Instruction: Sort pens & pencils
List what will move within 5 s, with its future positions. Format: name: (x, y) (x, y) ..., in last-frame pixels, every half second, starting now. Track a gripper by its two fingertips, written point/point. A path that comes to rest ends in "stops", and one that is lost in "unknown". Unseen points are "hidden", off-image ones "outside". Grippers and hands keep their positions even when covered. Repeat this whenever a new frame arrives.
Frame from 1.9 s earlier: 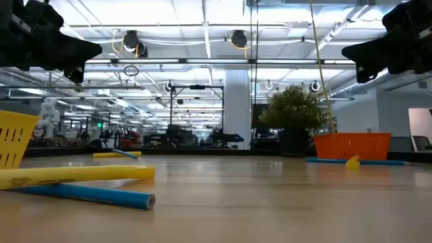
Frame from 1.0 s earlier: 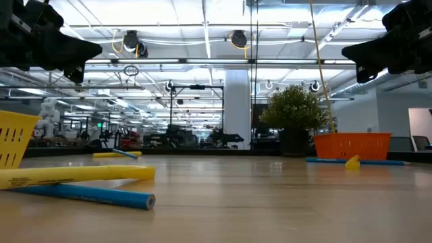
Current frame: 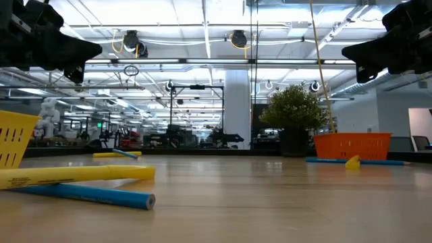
robot's right gripper: (345, 64)/(345, 64) (345, 64)/(345, 64) (345, 64)/(345, 64) (345, 64)/(345, 64) (345, 64)/(345, 64) (345, 64)/(345, 64) (345, 64)/(345, 64) (345, 64)/(345, 64) (345, 64)/(345, 64) (345, 61)/(345, 61) (349, 15)/(349, 15)

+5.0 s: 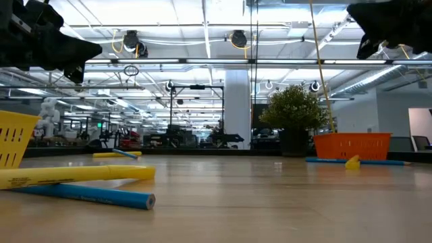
yellow marker pen: (353, 163) (353, 163) (353, 163) (353, 163) (353, 163) (353, 163) (353, 163) (352, 163) (350, 163) (349, 163) (335, 152)
robot's left gripper: (101, 50)/(100, 48) (102, 50)/(100, 48) (98, 5)/(96, 2) outside outside outside (126, 0)/outside (127, 6)/(126, 5) (130, 13)/(129, 11) stops
robot's right gripper: (349, 15)/(349, 15) (336, 5)/(336, 5) (330, 3)/(330, 3) (328, 1)/(328, 1) (312, 23)/(312, 23) (303, 83)/(301, 87) (371, 127)/(356, 125) (367, 152)/(349, 147) (363, 156)/(346, 151) (360, 158)/(354, 156) (353, 154)/(352, 154)

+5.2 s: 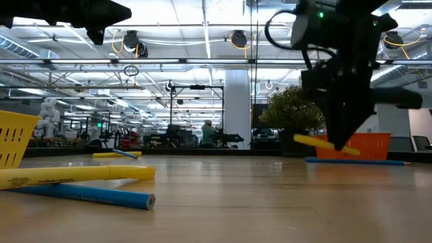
yellow marker pen: (326, 144) (266, 64) (250, 36) (249, 28) (238, 20) (223, 19) (216, 20) (216, 18) (216, 19) (217, 20) (184, 13)
robot's left gripper: (132, 14)/(131, 12) (133, 17)/(132, 15) (155, 27)/(154, 21) (148, 30)/(145, 21) (171, 43)/(170, 37) (201, 42)/(200, 35) (214, 48)/(213, 40) (224, 50)/(223, 41) (226, 51)/(226, 46) (225, 52)/(225, 51) (188, 40)/(188, 39)
robot's right gripper: (333, 138)/(332, 138) (256, 58)/(256, 58) (252, 37)/(252, 37) (252, 36)/(252, 37) (239, 21)/(239, 21) (219, 31)/(219, 31) (219, 23)/(219, 23) (219, 20)/(219, 20) (219, 22)/(219, 23) (219, 23)/(219, 26) (233, 15)/(231, 29)

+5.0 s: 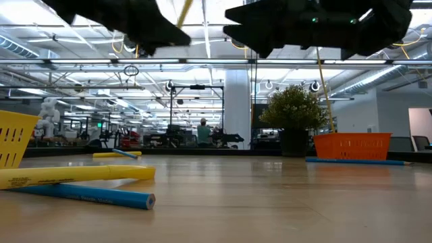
yellow marker pen: (184, 13) (124, 3) (115, 4) (60, 11) (13, 41) hidden hidden hidden hidden hidden hidden
robot's left gripper: (188, 40)/(188, 39) (137, 20)/(137, 18) (129, 22)/(129, 21) (61, 56)/(58, 54) outside outside outside (102, 52)/(93, 49) (157, 37)/(153, 33) (153, 38)/(150, 33) (150, 63)/(153, 60)
robot's right gripper: (233, 15)/(231, 29) (274, 5)/(266, 19) (277, 4)/(270, 17) (277, 4)/(270, 17) (277, 4)/(270, 18) (277, 4)/(269, 19) (277, 4)/(269, 19) (277, 5)/(269, 19) (277, 9)/(269, 22) stops

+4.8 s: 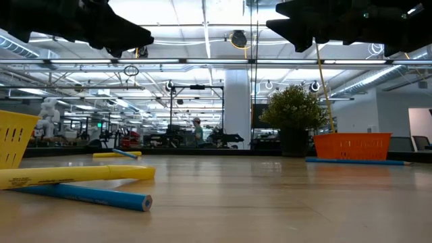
yellow marker pen: (117, 155) (117, 155) (117, 155) (117, 155) (118, 155) (122, 154) (125, 150) (133, 152) (138, 155) stops
blue pencil: (125, 154) (125, 154) (125, 154) (125, 154) (125, 154) (129, 153) (136, 151) (132, 155) (126, 159) stops
robot's left gripper: (154, 40)/(151, 35) (128, 108)/(134, 108) (113, 142)/(120, 143) (101, 153)/(110, 155) (102, 157)/(104, 158) (104, 159)/(105, 159) (109, 149)/(110, 148) (117, 133)/(117, 133) (143, 127)/(145, 127) (146, 143)/(144, 145) (145, 151)/(142, 154)

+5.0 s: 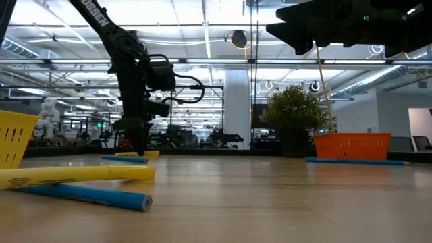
yellow marker pen: (138, 154) (134, 154) (133, 142) (133, 116) hidden (422, 164) stops
robot's left gripper: (145, 151)/(142, 154) (143, 159)/(139, 162) (136, 153)/(135, 154) (149, 96)/(149, 96) (180, 24)/(180, 24) (170, 22)/(170, 22) (169, 29)/(169, 28) (170, 32)/(170, 30) (169, 35)/(169, 34) stops
robot's right gripper: (277, 14)/(269, 27) (277, 15)/(269, 28) (277, 15)/(269, 28) (277, 15)/(269, 28) (277, 15)/(269, 28) (277, 16)/(269, 28) (301, 73)/(295, 75) outside outside outside outside

